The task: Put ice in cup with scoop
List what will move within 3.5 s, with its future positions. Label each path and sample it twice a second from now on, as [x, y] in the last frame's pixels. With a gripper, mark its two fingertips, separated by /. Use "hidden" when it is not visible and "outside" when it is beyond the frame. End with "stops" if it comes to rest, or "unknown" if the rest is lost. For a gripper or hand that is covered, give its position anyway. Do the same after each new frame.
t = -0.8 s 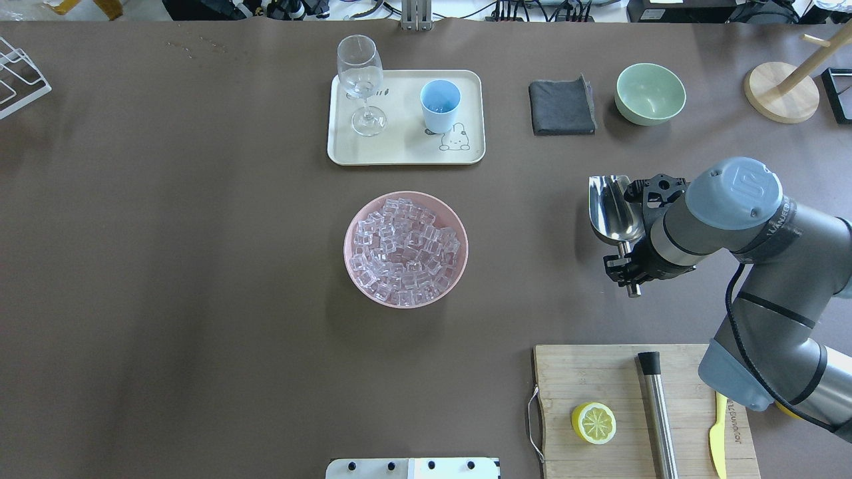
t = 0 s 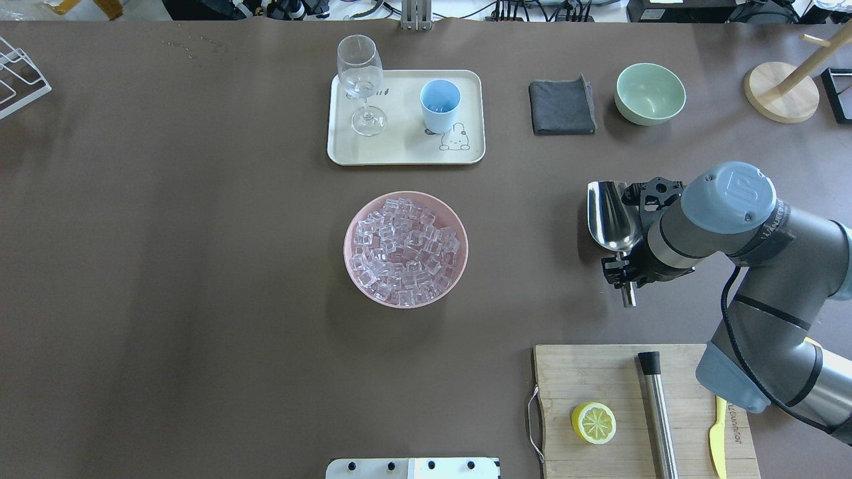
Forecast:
robot's right gripper: [617, 284]/[630, 283] [604, 286]/[641, 284] [616, 270]/[668, 268] [694, 241]/[750, 237] [844, 233]/outside outside outside outside

